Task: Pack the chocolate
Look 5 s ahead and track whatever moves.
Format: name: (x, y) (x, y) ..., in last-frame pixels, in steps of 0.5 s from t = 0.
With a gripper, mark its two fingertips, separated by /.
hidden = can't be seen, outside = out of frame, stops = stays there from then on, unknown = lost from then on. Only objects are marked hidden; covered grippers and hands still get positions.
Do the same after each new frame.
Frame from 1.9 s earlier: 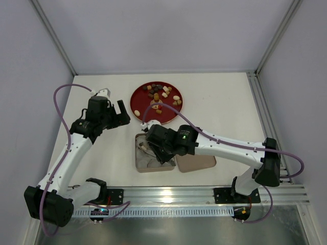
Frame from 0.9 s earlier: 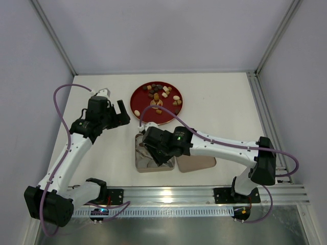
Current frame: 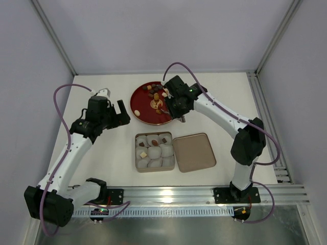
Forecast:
metal tongs: (172, 115) (171, 115) (169, 115) (169, 115) (169, 114) (168, 112) (169, 112) (171, 116) (170, 125) (170, 141) (170, 152)
caramel rectangular chocolate: (159, 111) (159, 111) (159, 111) (159, 111) (159, 110) (158, 108) (159, 108) (160, 111) (156, 118) (154, 133) (154, 144)
robot's right gripper: (172, 118)/(178, 115) (169, 118)/(175, 116) (169, 118)/(174, 115) (169, 117)/(174, 115) (169, 118)/(173, 115) (169, 114)/(173, 112) (169, 115)/(173, 113) (172, 117)/(176, 115) (173, 128)/(176, 126) (172, 148)/(175, 146) (170, 158)/(174, 156)

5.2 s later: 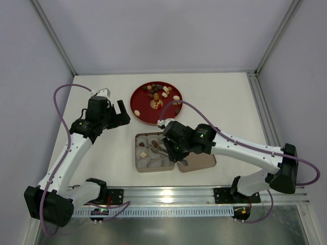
metal tongs: (170, 154) (170, 156) (169, 157) (172, 126) (169, 111) (167, 106) stops
caramel rectangular chocolate: (155, 146) (154, 148) (154, 154) stops
robot's right gripper: (171, 159)/(174, 156) (170, 160)/(174, 157) (170, 161)/(175, 158) (173, 131)/(179, 128) (168, 109)/(174, 107) (166, 110)/(172, 108) (165, 113)/(171, 111) (165, 113)/(169, 111) (165, 113)/(169, 112) (165, 112)/(169, 110) (167, 111)/(171, 109)

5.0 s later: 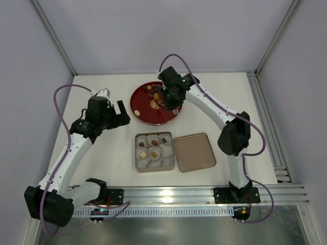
metal tongs: (167, 107) (174, 116) (178, 135) (181, 152) (181, 156) (180, 156) (179, 156) (179, 153) (180, 147) (194, 124) (214, 100)
red chocolate: (158, 103) (161, 108) (161, 125) (165, 142) (166, 147) (166, 153) stops
robot's right gripper: (167, 111)/(171, 109) (175, 119)/(179, 118) (179, 139)/(183, 137) (183, 157)/(187, 155) (183, 160)/(187, 158) (182, 161)/(187, 158) (182, 161)/(187, 158) (181, 159)/(186, 156) (179, 155)/(184, 152) (193, 128)/(200, 127) (212, 104)/(219, 105)

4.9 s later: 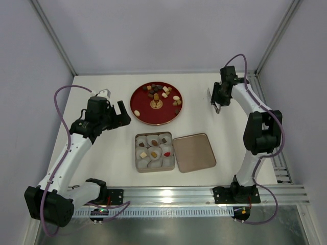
square gold lid: (194, 153) (194, 153) (194, 153) (194, 153) (194, 153) (194, 152) (194, 152) (192, 146) (195, 143) (197, 138) (197, 131)
robot's left gripper: (113, 123)/(130, 119) (114, 123)/(131, 119) (114, 123)/(131, 118) (114, 123)/(131, 118) (116, 123)/(133, 118) (119, 124)/(135, 119) (138, 130)/(154, 127) (159, 134)/(175, 132) (171, 126)/(184, 125) (176, 127)/(187, 126) (177, 129)/(188, 127)
robot's right gripper: (212, 104)/(219, 106) (209, 106)/(218, 107) (207, 109)/(219, 111) (208, 102)/(221, 105) (212, 122)/(223, 124) (209, 146)/(215, 146) (208, 145)/(211, 146) (211, 144)/(211, 144) (214, 140)/(214, 140) (216, 136)/(216, 136) (218, 130)/(218, 130)

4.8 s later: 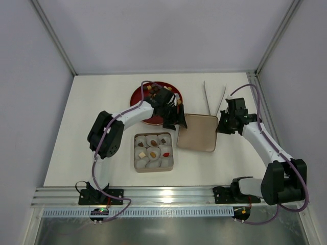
square gold lid: (197, 133) (198, 129) (196, 128) (191, 124) (186, 122) (183, 122) (182, 121) (183, 120) (173, 123) (158, 138) (153, 140)
robot's left gripper: (176, 129)/(187, 127) (180, 130)/(189, 127) (187, 126)/(189, 125) (183, 127)/(184, 127) (176, 121)/(176, 120) (173, 123)/(174, 122) (169, 127)/(174, 118) (157, 115)/(165, 104) (129, 111)/(142, 103) (118, 141)/(130, 134) (119, 144)/(131, 137)
robot's right gripper: (217, 131)/(217, 131) (217, 128)/(217, 128) (216, 128)/(216, 128) (201, 122)/(215, 121) (178, 141)/(190, 129) (179, 137)/(185, 128) (179, 131)/(180, 130) (181, 128)/(182, 127) (185, 123)/(186, 123) (165, 136)/(165, 136) (160, 137)/(161, 138)

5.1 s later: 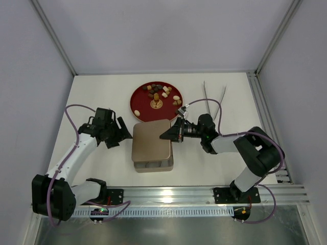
square gold lid: (152, 140) (152, 145) (152, 148) stops
robot's left gripper: (120, 144)/(132, 137) (121, 145)/(133, 138) (122, 147)/(134, 140) (124, 148)/(136, 141) (129, 147)/(140, 141) (131, 147)/(143, 141) (132, 148)/(143, 143) (134, 149)/(145, 143) (135, 151)/(145, 145) (135, 152)/(145, 146) (135, 154)/(146, 149)
robot's right gripper: (160, 137)/(160, 138) (159, 141)/(160, 142) (160, 144)/(161, 145) (163, 143)/(164, 145) (167, 142)/(168, 144) (171, 143)/(173, 145) (175, 141)/(178, 142) (172, 145)/(178, 146) (169, 148)/(176, 148) (167, 150)/(175, 150) (168, 152)/(174, 152)

